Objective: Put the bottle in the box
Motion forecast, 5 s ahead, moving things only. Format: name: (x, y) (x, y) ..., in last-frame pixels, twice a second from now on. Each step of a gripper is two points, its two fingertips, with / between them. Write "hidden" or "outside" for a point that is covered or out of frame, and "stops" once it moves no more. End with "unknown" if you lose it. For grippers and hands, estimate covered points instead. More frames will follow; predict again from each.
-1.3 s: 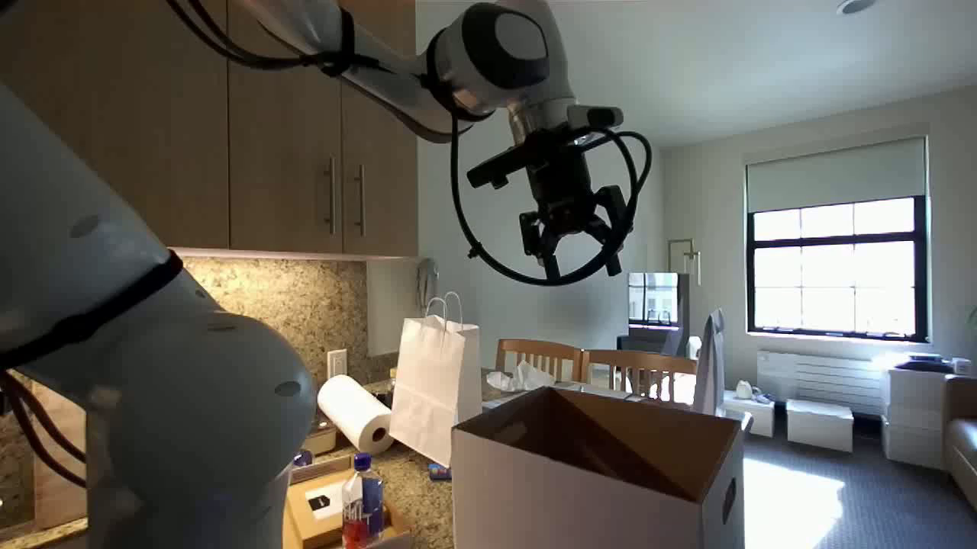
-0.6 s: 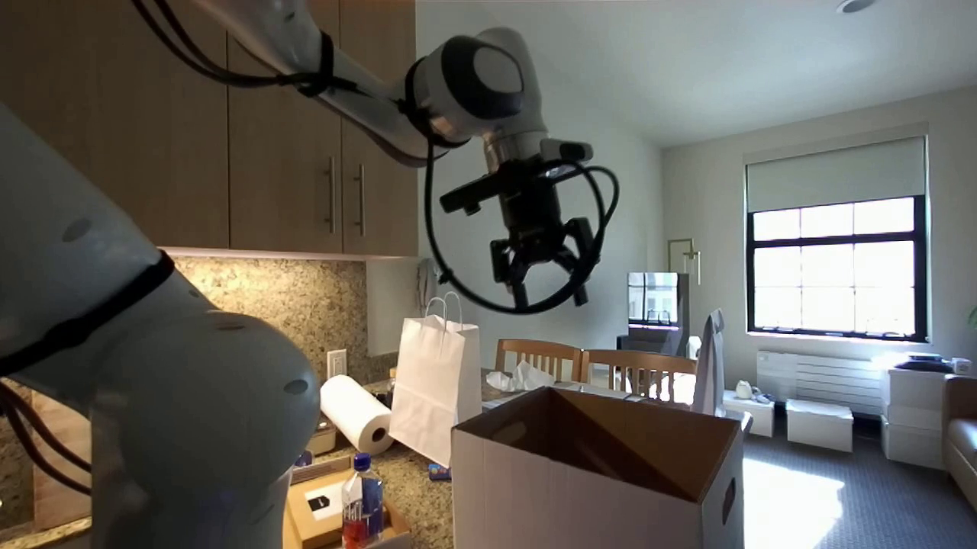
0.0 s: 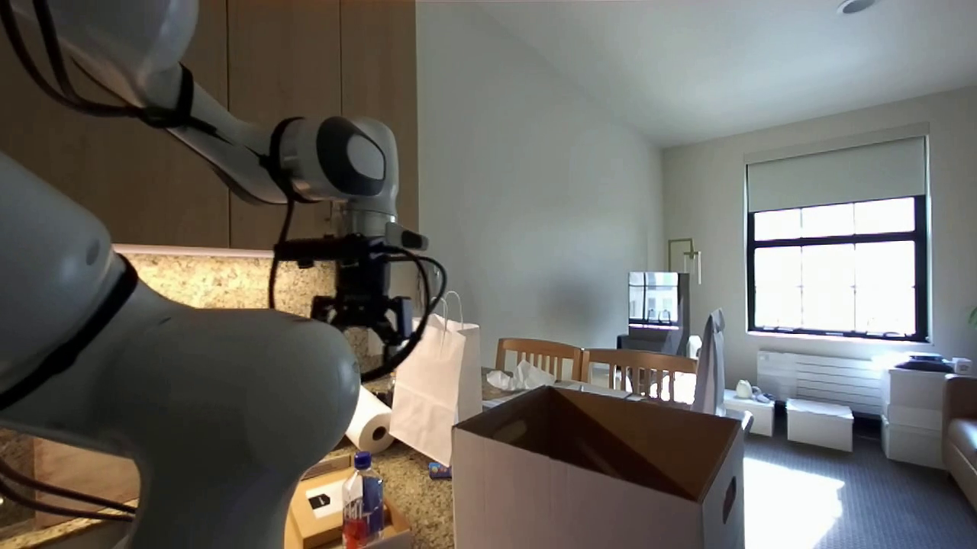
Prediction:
gripper: (386, 374)/(333, 371) (302, 371)/(256, 364) (340, 400)/(300, 405) (362, 453)/(325, 461) (395, 463)/(365, 457) (400, 470)/(371, 455) (380, 468)/(350, 447) (355, 476)/(328, 456) (370, 458)/(356, 450) (375, 459)/(355, 450) (381, 462)/(351, 450)

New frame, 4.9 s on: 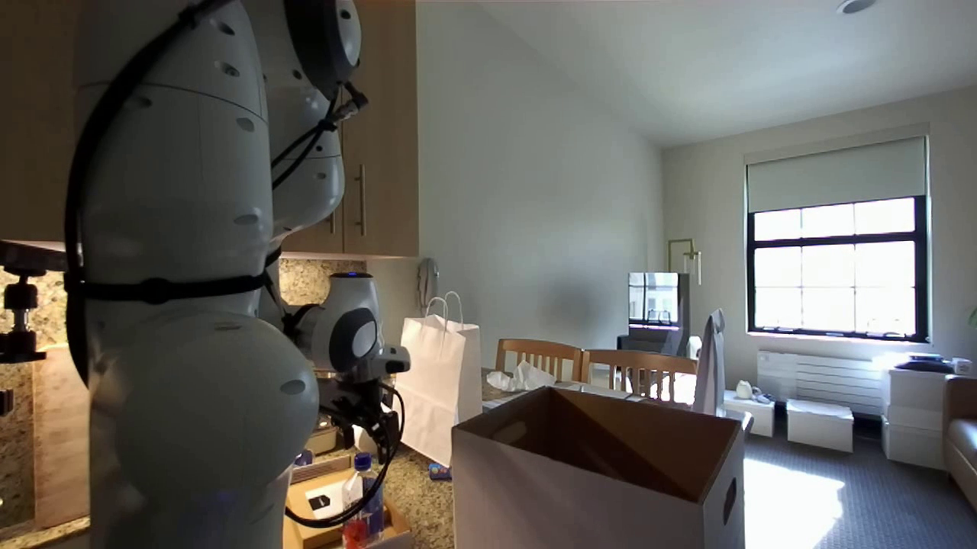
clear Fiji water bottle with blue cap: (362, 506) (362, 506) (362, 506) (368, 473) (415, 390) (489, 355) (583, 391) (676, 426) (669, 446) (637, 447) hidden
gripper: (381, 461)/(350, 447) (373, 467)/(355, 460) (365, 467)/(352, 463) (368, 443)/(356, 439) (401, 356)/(389, 356) (480, 258)/(468, 261) (598, 248)/(583, 254) (691, 355)/(671, 357) (666, 388)/(648, 388) (637, 409)/(620, 406) (633, 438)/(603, 430)

